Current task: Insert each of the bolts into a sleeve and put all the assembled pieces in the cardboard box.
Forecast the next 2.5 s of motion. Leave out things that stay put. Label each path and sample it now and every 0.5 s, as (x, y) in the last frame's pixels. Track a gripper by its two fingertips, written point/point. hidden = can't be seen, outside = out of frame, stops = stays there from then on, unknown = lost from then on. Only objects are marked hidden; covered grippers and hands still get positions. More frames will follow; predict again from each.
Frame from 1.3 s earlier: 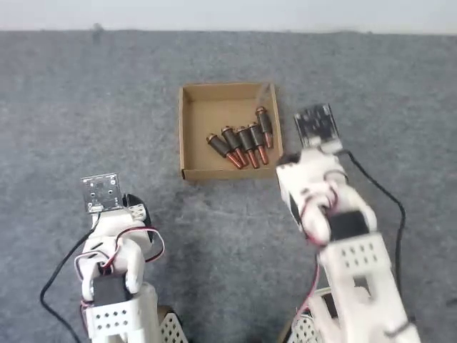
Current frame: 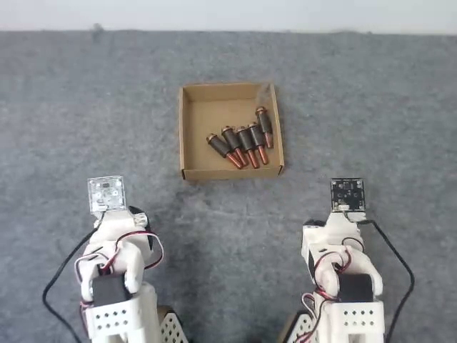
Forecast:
left gripper: (129, 208)/(121, 210) (111, 213)/(104, 216) (114, 214)/(107, 216) (124, 216)/(117, 218) (134, 219)/(126, 220) (139, 221)/(132, 222)
right gripper: (331, 222)/(323, 222) (331, 231)/(324, 231) stops

